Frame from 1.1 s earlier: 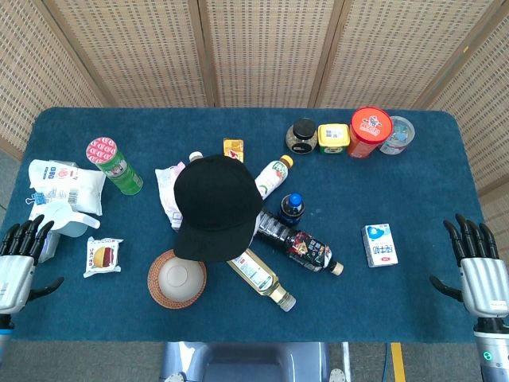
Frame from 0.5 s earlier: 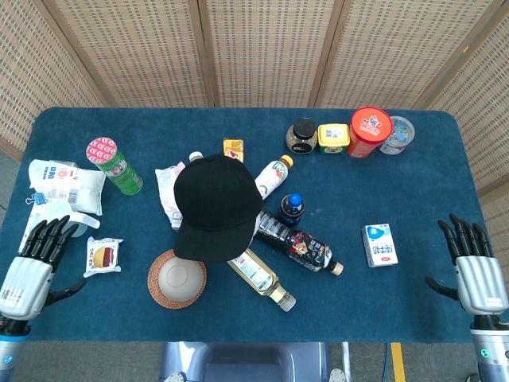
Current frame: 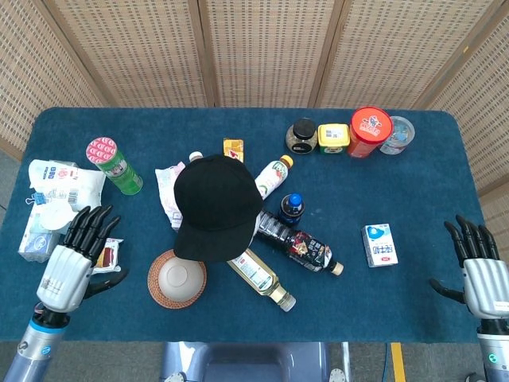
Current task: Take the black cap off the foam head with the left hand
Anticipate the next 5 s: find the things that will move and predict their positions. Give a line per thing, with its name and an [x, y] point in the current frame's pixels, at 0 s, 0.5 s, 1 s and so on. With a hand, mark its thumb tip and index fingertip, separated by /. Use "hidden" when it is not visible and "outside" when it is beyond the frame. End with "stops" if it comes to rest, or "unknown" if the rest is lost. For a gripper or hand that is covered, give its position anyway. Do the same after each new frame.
black baseball cap: [217, 208] [217, 208] [217, 208] [216, 206] [209, 199] [204, 190] [168, 154] [118, 141] [121, 140] [106, 149] [110, 169]
left robot hand: [128, 271]/[120, 217] [182, 269]/[183, 219] [202, 262]/[209, 221] [196, 257]/[195, 234] [194, 251]/[192, 236] [188, 243]/[188, 229] [154, 213]/[151, 202] [107, 192]/[106, 177] [104, 188]/[109, 174] [96, 193]/[99, 177] [95, 200]/[95, 162]
right robot hand: [430, 279]/[445, 222] [428, 281]/[443, 223] [427, 280]/[442, 222] [425, 281]/[439, 222] [424, 283]/[437, 224] [423, 283]/[437, 224] [424, 283]/[437, 224] [417, 287]/[425, 228] [419, 287]/[430, 228] [416, 288]/[425, 229] [415, 288]/[425, 229]

